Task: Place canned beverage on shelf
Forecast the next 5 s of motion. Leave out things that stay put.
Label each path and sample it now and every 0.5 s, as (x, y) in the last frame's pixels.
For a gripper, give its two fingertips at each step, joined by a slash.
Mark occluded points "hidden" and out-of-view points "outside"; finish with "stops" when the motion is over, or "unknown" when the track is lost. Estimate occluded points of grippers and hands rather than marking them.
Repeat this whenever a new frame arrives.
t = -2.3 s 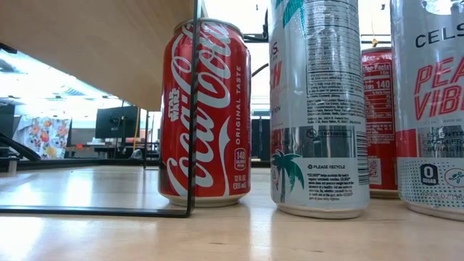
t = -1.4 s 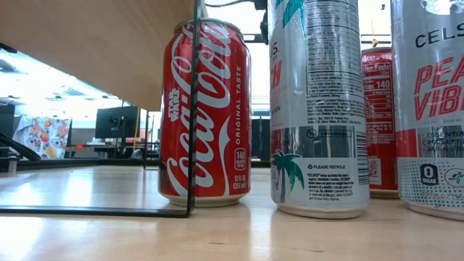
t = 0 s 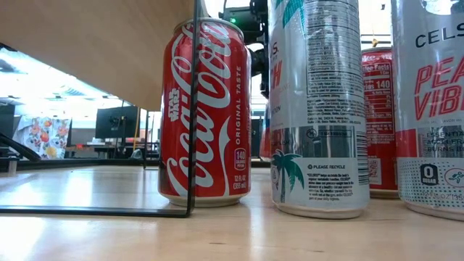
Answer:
orange soda can: (278, 131) (278, 135) (278, 138) (278, 141) (278, 141) (278, 141) (278, 141) (278, 141) (275, 133) (261, 92) (251, 67)
black robot gripper: (272, 115)/(299, 117) (279, 108)/(312, 110) (286, 101)/(324, 103) (297, 99)/(339, 101) (290, 114)/(329, 116) (279, 124)/(317, 126) (267, 128)/(304, 130) (262, 133)/(298, 133) (260, 127)/(292, 125) (246, 87)/(278, 84) (230, 61)/(261, 58)

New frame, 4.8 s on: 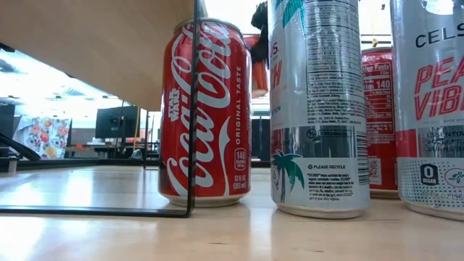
black robot gripper: (236, 61)/(268, 58) (221, 61)/(251, 58) (205, 61)/(234, 58) (198, 61)/(225, 57) (195, 62)/(223, 58) (194, 62)/(221, 58) (191, 61)/(219, 57) (187, 51)/(215, 47) (185, 53)/(213, 50) (184, 56)/(216, 52) (182, 58)/(223, 52)

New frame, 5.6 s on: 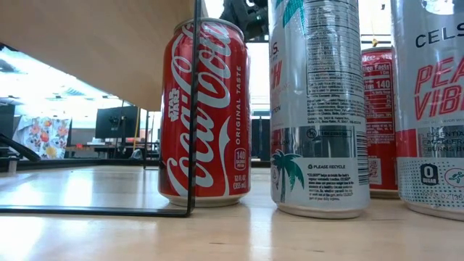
black robot gripper: (191, 42)/(231, 38) (218, 52)/(259, 48) (244, 78)/(288, 75) (244, 72)/(288, 69) (255, 62)/(298, 60) (267, 53)/(309, 52) outside outside outside outside (273, 92)/(307, 99)

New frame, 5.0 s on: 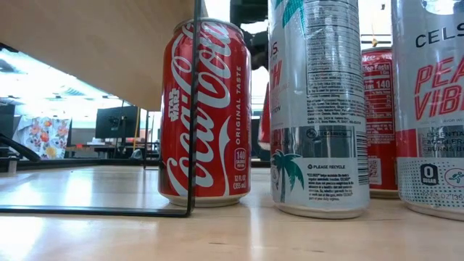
red soda can: (281, 117) (284, 131) (284, 136) (284, 138) (284, 138) (284, 138) (284, 138) (284, 137) (270, 98) (239, 39) (217, 12)
black robot gripper: (273, 92)/(307, 99) (274, 104)/(306, 108) (273, 94)/(312, 97) (278, 67)/(325, 69) (286, 70)/(334, 72) (284, 109)/(332, 111) (276, 127)/(315, 127) (273, 129)/(308, 128) (257, 92)/(290, 88) (225, 28)/(260, 29) outside

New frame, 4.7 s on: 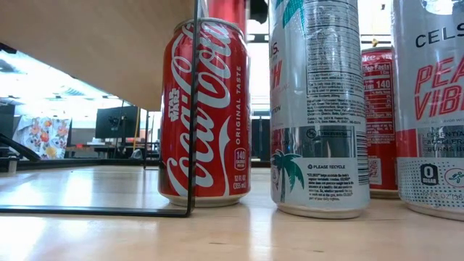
red soda can: (225, 16) (211, 9) (196, 3) hidden hidden hidden hidden hidden hidden hidden hidden

